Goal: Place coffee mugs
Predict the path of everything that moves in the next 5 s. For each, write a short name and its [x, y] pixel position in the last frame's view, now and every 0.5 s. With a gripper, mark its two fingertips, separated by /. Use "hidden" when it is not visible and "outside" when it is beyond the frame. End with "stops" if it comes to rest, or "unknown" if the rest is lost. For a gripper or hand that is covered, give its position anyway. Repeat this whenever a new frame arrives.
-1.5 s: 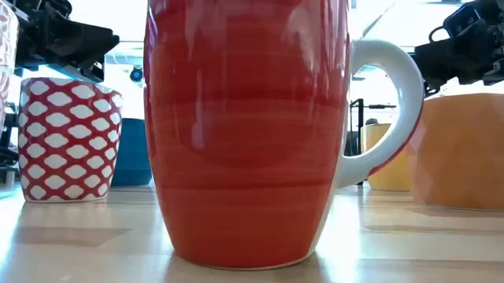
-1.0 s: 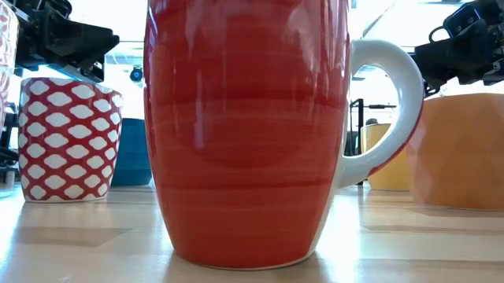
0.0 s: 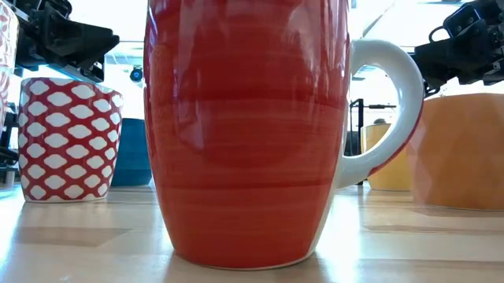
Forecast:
robot's left gripper: [117, 39]/[111, 34] [117, 33]/[111, 28] [116, 30]/[111, 23] [121, 34]/[117, 27] [124, 18]/[121, 11] outside outside outside outside outside outside
robot's right gripper: [415, 54]/[404, 61] [415, 54]/[404, 61] [415, 57]/[405, 65] [413, 63]/[403, 71] [399, 21]/[393, 32] outside/[387, 9] [365, 3]/[361, 12] [338, 22]/[333, 29] [365, 58]/[360, 63] [392, 100]/[389, 102] [394, 138]/[391, 138]

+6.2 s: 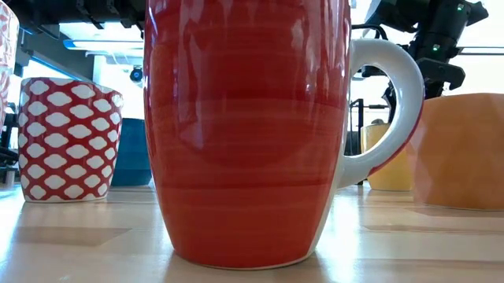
yellow mug with white handle: [392, 157] [394, 156] [395, 156] hidden hidden hidden hidden hidden hidden [319, 137] [319, 139]
robot's right gripper: [390, 142]/[387, 142] [390, 143]/[389, 143] [385, 138]/[385, 138] [361, 58]/[361, 58] [329, 22]/[329, 23] [308, 60]/[308, 60] [301, 89]/[301, 89] [305, 111]/[305, 111] [316, 120]/[316, 120] stops

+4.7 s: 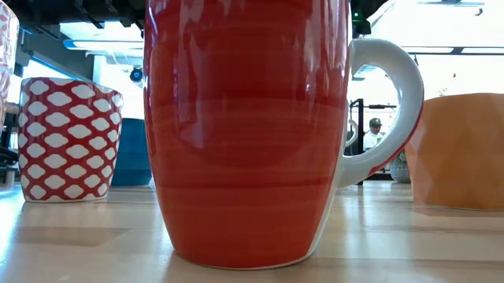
robot's right gripper: [321, 121]/[321, 121] [322, 128]/[322, 128] [322, 121]/[322, 121] [326, 122]/[326, 122] [326, 122]/[326, 122] [325, 122]/[325, 123] [323, 122]/[323, 122] [320, 110]/[320, 111] [325, 57]/[325, 59] [356, 39]/[355, 42] [379, 68]/[377, 71]

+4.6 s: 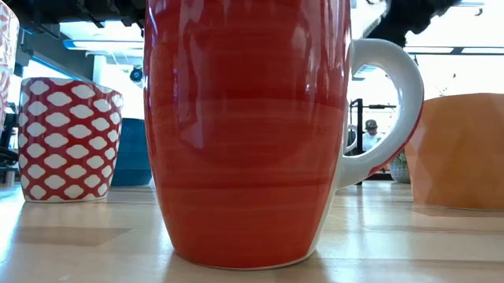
robot's left gripper: outside [193, 17]/[191, 11] [185, 20]/[183, 14] [228, 21]/[226, 14] [257, 79]/[256, 75] [256, 96]/[256, 93] [255, 104]/[255, 101] [244, 119]/[244, 116] [228, 125]/[228, 123] [227, 126]/[227, 124] [243, 112]/[243, 111]
robot's right gripper: [361, 52]/[359, 56] [378, 68]/[376, 70] [374, 69]/[372, 72] [374, 69]/[373, 71] [378, 71]/[376, 73] [381, 73]/[379, 76] [383, 75]/[381, 78] stops

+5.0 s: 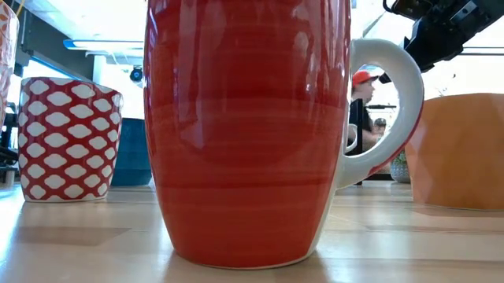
robot's left gripper: [243, 112]/[243, 111] [240, 86]/[240, 86] [231, 99]/[231, 99] [213, 109]/[213, 109] [215, 127]/[215, 127] [219, 122]/[219, 122] [217, 124]/[217, 123] stops

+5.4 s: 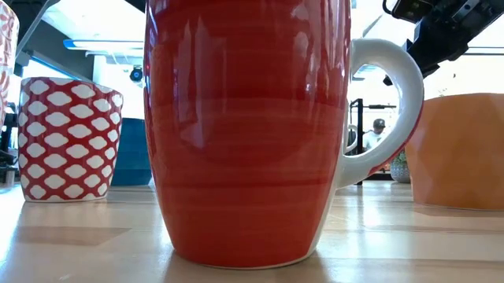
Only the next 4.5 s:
robot's left gripper: [216, 126]/[216, 125] [219, 120]/[220, 119] [224, 109]/[224, 109] [220, 103]/[220, 102] [223, 101]/[223, 100] [221, 110]/[221, 110] stops
robot's right gripper: [388, 80]/[386, 83] [389, 80]/[387, 83] [393, 85]/[390, 88] stops

